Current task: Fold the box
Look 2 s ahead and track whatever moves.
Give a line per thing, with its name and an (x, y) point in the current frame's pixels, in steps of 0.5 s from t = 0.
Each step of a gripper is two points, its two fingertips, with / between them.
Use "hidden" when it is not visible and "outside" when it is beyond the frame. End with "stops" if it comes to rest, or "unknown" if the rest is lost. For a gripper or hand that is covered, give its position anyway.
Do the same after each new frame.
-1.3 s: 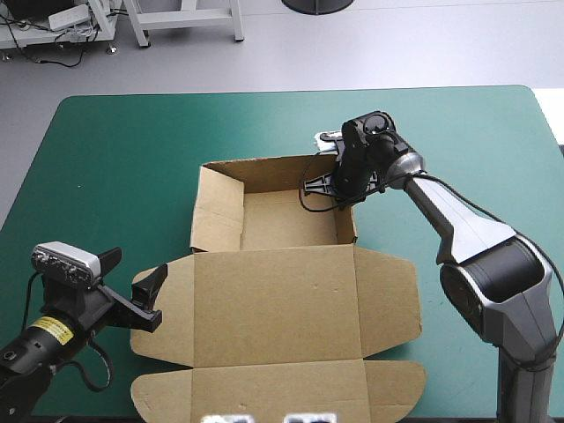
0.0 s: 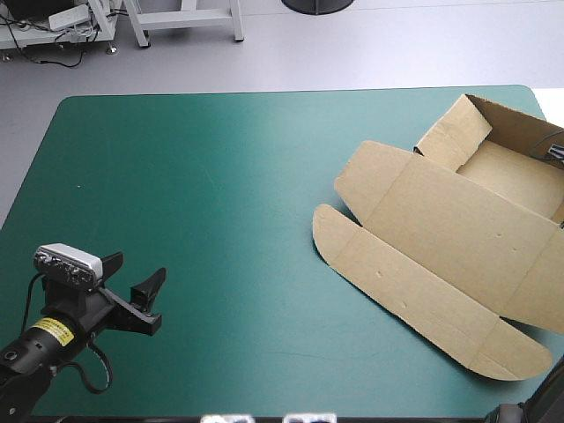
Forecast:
left gripper: (122, 254)/(165, 269) (120, 253)/(163, 269) (117, 252)/(161, 268) (115, 256)/(158, 271) (115, 271)/(158, 287)
right gripper: outside outside (520, 135)/(552, 132) (408, 161)/(444, 145) (437, 252)/(479, 241)

